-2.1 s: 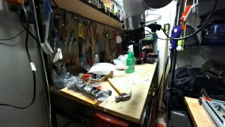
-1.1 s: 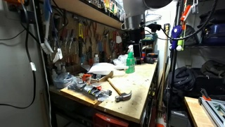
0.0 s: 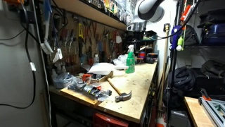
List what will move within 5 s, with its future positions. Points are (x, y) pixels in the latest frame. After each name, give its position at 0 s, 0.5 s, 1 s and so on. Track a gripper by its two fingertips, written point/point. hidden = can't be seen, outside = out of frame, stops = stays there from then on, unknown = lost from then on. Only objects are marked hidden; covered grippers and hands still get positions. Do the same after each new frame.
white plastic scoop: (105, 68) (105, 68) (105, 68) (105, 68) (105, 68) (105, 68) (105, 67) (105, 66) (109, 65) (117, 64) (128, 61)
gripper: (135, 54)/(136, 57) (134, 57)/(135, 59) (129, 59)/(131, 61) (124, 62)/(125, 64) (120, 63)/(121, 66) (118, 65)/(119, 68) (118, 68)/(118, 69) (118, 67)/(118, 68) (120, 63)/(120, 64) (127, 63)/(127, 63) (142, 60)/(143, 60)

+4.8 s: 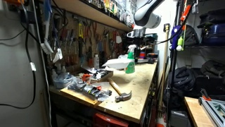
white plastic scoop: (121, 63) (138, 59) (154, 55) (156, 56) (156, 57) (155, 58) (154, 58) (153, 60) (152, 61) (151, 62) (149, 62)
gripper: (135, 62)/(136, 62) (152, 56)/(153, 56) (166, 54)/(167, 53) (170, 53)/(170, 53) (171, 55)/(170, 55) (169, 56)/(167, 56) (165, 57)/(163, 58) (165, 57)/(163, 58) (164, 58)/(162, 59) (161, 60)/(158, 60) (158, 61)/(155, 61)

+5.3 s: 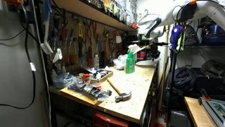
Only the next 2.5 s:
gripper: (156, 61)/(154, 61) (153, 62)/(151, 62) (152, 62)/(149, 62) (152, 62)/(148, 62) (152, 58)/(144, 58) (151, 49)/(145, 49)

